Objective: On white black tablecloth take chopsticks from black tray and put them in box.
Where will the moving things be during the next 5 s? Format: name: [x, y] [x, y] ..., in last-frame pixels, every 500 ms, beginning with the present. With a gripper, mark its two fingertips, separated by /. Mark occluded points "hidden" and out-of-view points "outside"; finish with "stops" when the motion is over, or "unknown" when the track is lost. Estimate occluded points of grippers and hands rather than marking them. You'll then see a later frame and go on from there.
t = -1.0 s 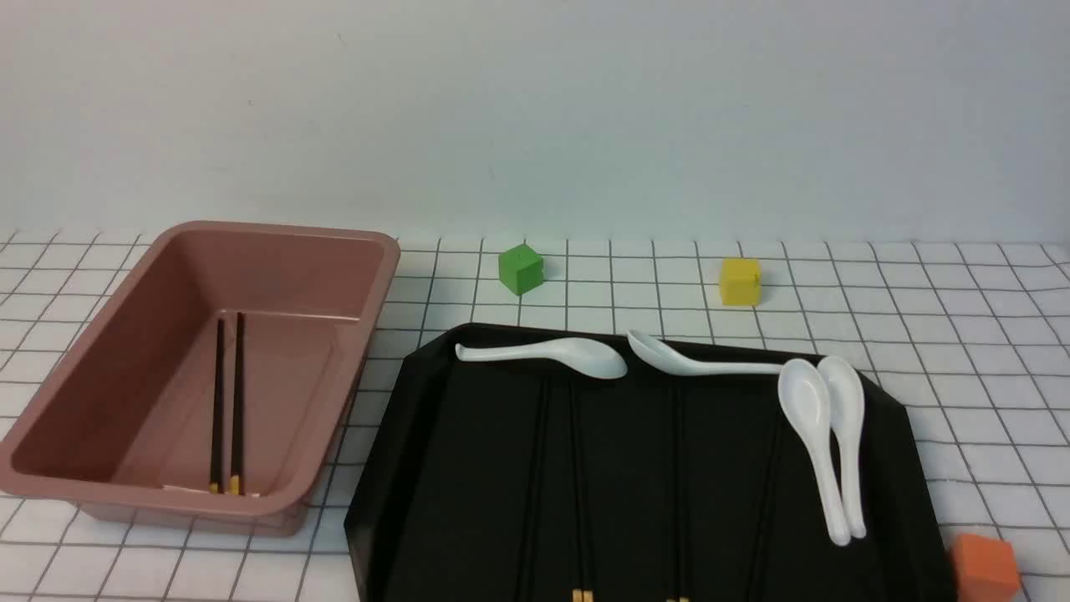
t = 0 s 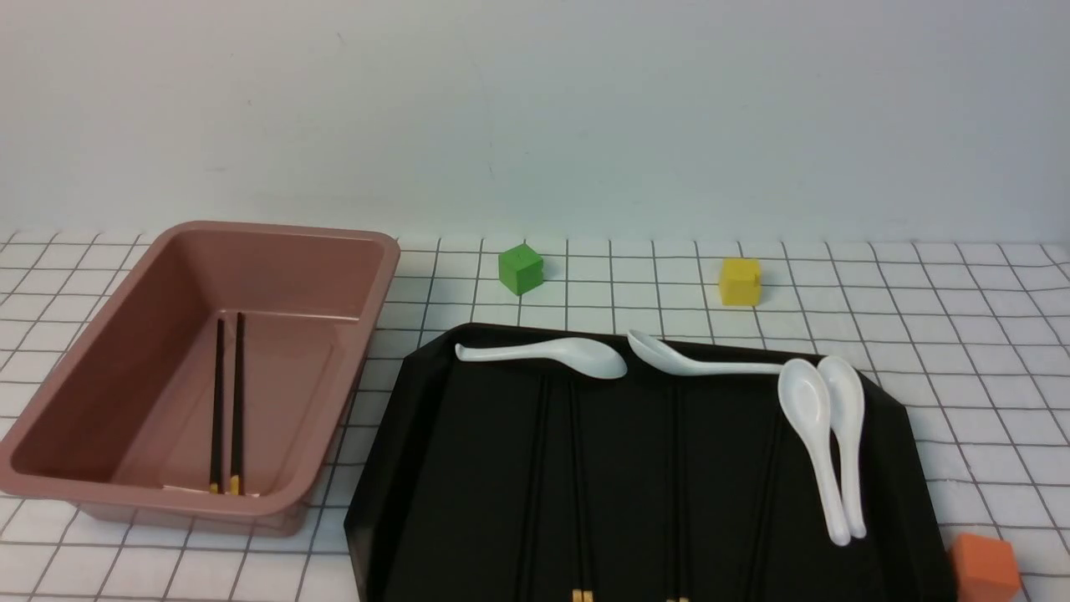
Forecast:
pair of black chopsticks: [533, 493] [533, 493] [533, 493] [533, 493] hidden hidden hidden [428, 328] [318, 322] [242, 340] [240, 378]
robot's left gripper: outside outside [84, 502]/[84, 502] outside [427, 581]/[463, 577] [502, 567]/[552, 569] [504, 574]/[550, 577] [500, 525]/[515, 524] [225, 349]/[241, 345] [243, 422]/[278, 417] [152, 335]/[152, 335]

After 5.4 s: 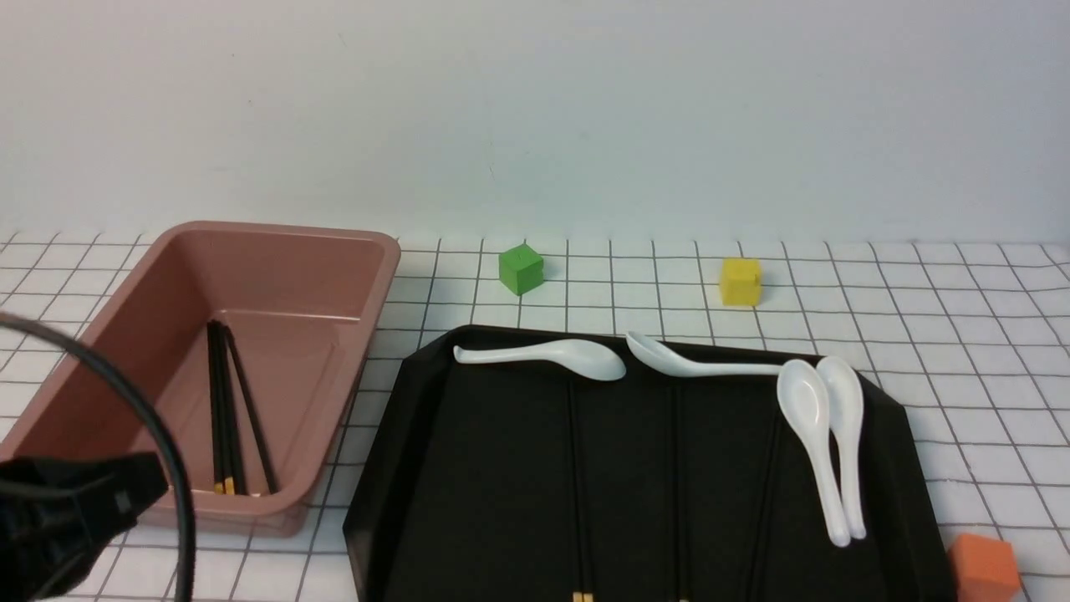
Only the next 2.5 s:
robot's left gripper: [151, 475]/[151, 475] [137, 461]/[137, 461] [113, 468]/[113, 468] outside outside outside

